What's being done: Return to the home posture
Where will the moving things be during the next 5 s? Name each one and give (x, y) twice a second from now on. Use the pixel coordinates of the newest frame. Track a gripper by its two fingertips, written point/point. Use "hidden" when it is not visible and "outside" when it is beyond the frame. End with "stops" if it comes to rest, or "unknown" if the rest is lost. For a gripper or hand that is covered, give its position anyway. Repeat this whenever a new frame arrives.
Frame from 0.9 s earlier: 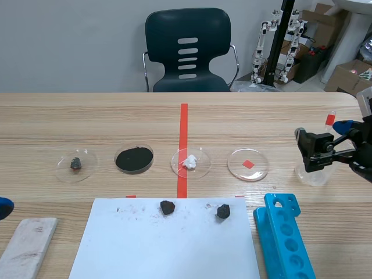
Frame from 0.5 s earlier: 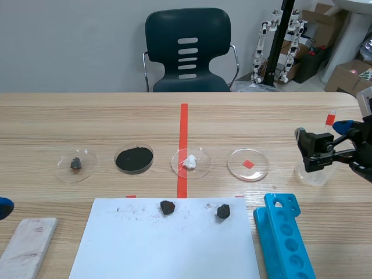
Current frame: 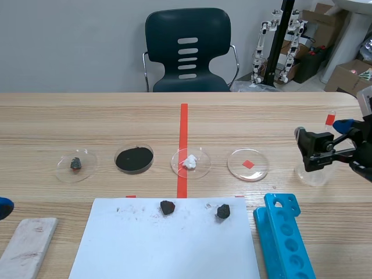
right gripper: (299, 130)/(334, 124) (274, 131)/(312, 118) (257, 160)/(299, 134) (257, 186)/(302, 153) (261, 212)/(309, 172) (264, 240)/(313, 194) (268, 243)/(319, 195) (269, 237)/(322, 189) stops

